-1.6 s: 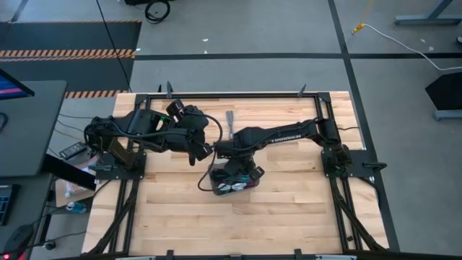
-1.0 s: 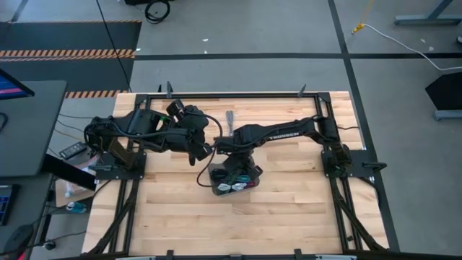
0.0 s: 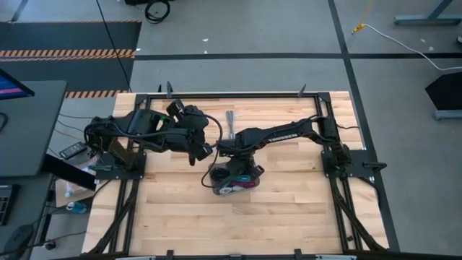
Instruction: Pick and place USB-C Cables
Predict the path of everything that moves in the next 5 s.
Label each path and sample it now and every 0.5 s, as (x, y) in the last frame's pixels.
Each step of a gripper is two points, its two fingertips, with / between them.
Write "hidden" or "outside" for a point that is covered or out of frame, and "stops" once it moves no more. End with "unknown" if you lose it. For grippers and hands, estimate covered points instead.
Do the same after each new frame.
robot's left gripper: (206, 123)/(206, 124) (206, 123)/(206, 124) (205, 123)/(206, 124) (206, 127)/(206, 127) (206, 127)/(206, 127) (204, 119)/(204, 119) (202, 109)/(202, 110) (216, 116)/(217, 119) (225, 112)/(221, 121) (221, 118)/(218, 125) (225, 125)/(221, 132)
robot's right gripper: (242, 169)/(241, 169) (238, 166)/(238, 166) (242, 176)/(241, 175) (245, 175)/(245, 175) (246, 176)/(245, 170) (250, 145)/(249, 138) (273, 97)/(277, 91) (289, 85)/(293, 79) (286, 93)/(289, 87) (276, 84)/(279, 79) (266, 88)/(270, 84)

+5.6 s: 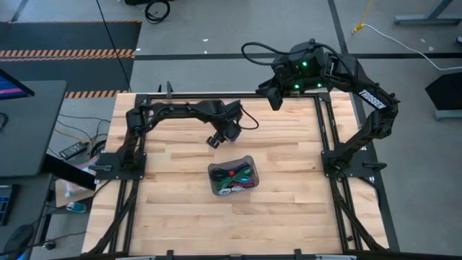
gray coiled cable: hidden hidden hidden hidden (228, 113) (225, 128) (226, 154) (226, 174) (233, 182) (232, 183) (234, 188)
robot's left gripper: (232, 134)/(228, 139) (235, 135)/(230, 140) (235, 135)/(229, 140) (234, 136)/(234, 136) (246, 120)/(246, 120) (244, 126)/(244, 127) (247, 148)/(247, 149) (248, 167)/(248, 167) (254, 176)/(255, 177) (253, 177)/(254, 177) (253, 177)/(255, 183)
robot's right gripper: (256, 93)/(259, 88) (251, 92)/(253, 87) (248, 91)/(248, 87) (247, 93)/(248, 88) (248, 95)/(248, 91) (265, 78)/(265, 72) (309, 71)/(308, 64) (312, 78)/(311, 70) (305, 81)/(304, 74) stops

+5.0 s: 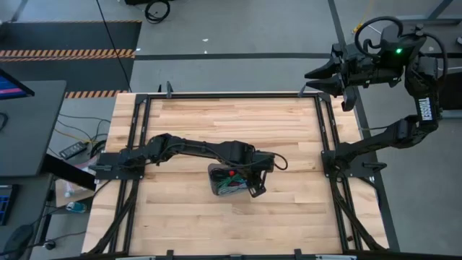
green coiled cable: (234, 178) (234, 178) (234, 178) (234, 178) (234, 178) (234, 178) (234, 178) (234, 178) (234, 178) (235, 178) (234, 161)
gray coiled cable: (234, 188) (234, 188) (234, 188) (234, 188) (234, 188) (234, 188) (234, 188) (234, 188) (234, 188) (235, 187) (231, 170)
gray plastic container of cables: (233, 176) (233, 176) (233, 176) (233, 176) (233, 176) (233, 176) (233, 176) (233, 176) (233, 176) (235, 176) (232, 161)
robot's left gripper: (253, 177)/(255, 183) (243, 152)/(247, 159) (210, 114)/(216, 120) (189, 92)/(196, 99) (183, 89)/(190, 96) stops
robot's right gripper: (306, 84)/(304, 77) (305, 92)/(305, 85) (280, 113)/(280, 106) (235, 139)/(234, 134) (239, 165)/(238, 160) (240, 166)/(238, 162) (238, 162)/(236, 157) (241, 160)/(239, 156) (240, 164)/(238, 159) (241, 163)/(240, 160) (242, 148)/(242, 147)

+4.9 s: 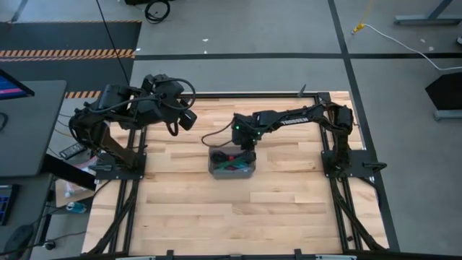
green coiled cable: (233, 162) (235, 156) (237, 153) (239, 153) (239, 155) (239, 155) (240, 155) (240, 155) (241, 160) stops
gray coiled cable: (231, 171) (233, 165) (234, 161) (236, 162) (237, 164) (236, 165) (236, 165) (236, 165) (239, 170) stops
gray plastic container of cables: (232, 162) (234, 156) (236, 152) (238, 152) (239, 154) (239, 155) (239, 155) (239, 155) (240, 159) stops
robot's right gripper: (242, 150)/(242, 150) (246, 142)/(246, 142) (247, 139)/(247, 139) (247, 141)/(247, 141) (248, 147)/(248, 144) (243, 145)/(243, 141) (237, 133)/(237, 132) (237, 139)/(237, 139) (236, 146)/(236, 146) (226, 136)/(226, 136) (250, 130)/(250, 130)

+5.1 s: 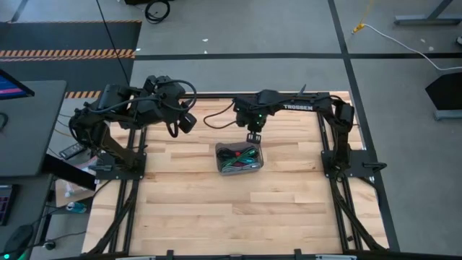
robot's left gripper: (185, 93)/(192, 100) (185, 93)/(192, 100) (185, 93)/(192, 100) (187, 97)/(193, 104) (184, 114)/(188, 123) (166, 123)/(170, 131) (172, 141)/(175, 149) (179, 156)/(178, 165) (171, 182)/(165, 190) (179, 177)/(174, 185) (186, 161)/(183, 169)
robot's right gripper: (252, 131)/(252, 131) (255, 138)/(255, 138) (255, 143)/(255, 143) (255, 132)/(255, 132) (272, 105)/(272, 105) (297, 92)/(297, 91) (326, 117)/(325, 115) (343, 136)/(342, 134) (335, 156)/(335, 155) (320, 160)/(320, 159) (308, 156)/(308, 156)

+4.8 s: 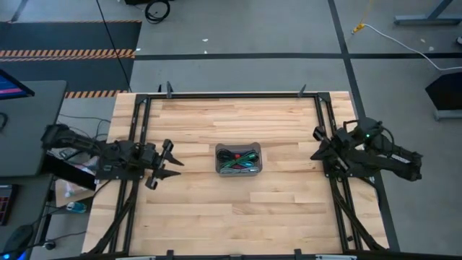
robot's left gripper: (184, 166)/(181, 174) (187, 152)/(185, 159) (185, 155)/(182, 163) (189, 145)/(188, 152) stops
robot's right gripper: (311, 158)/(311, 158) (305, 152)/(305, 152) (304, 151)/(304, 151) (300, 146)/(300, 145) (290, 148)/(290, 148) (286, 143)/(286, 142) stops

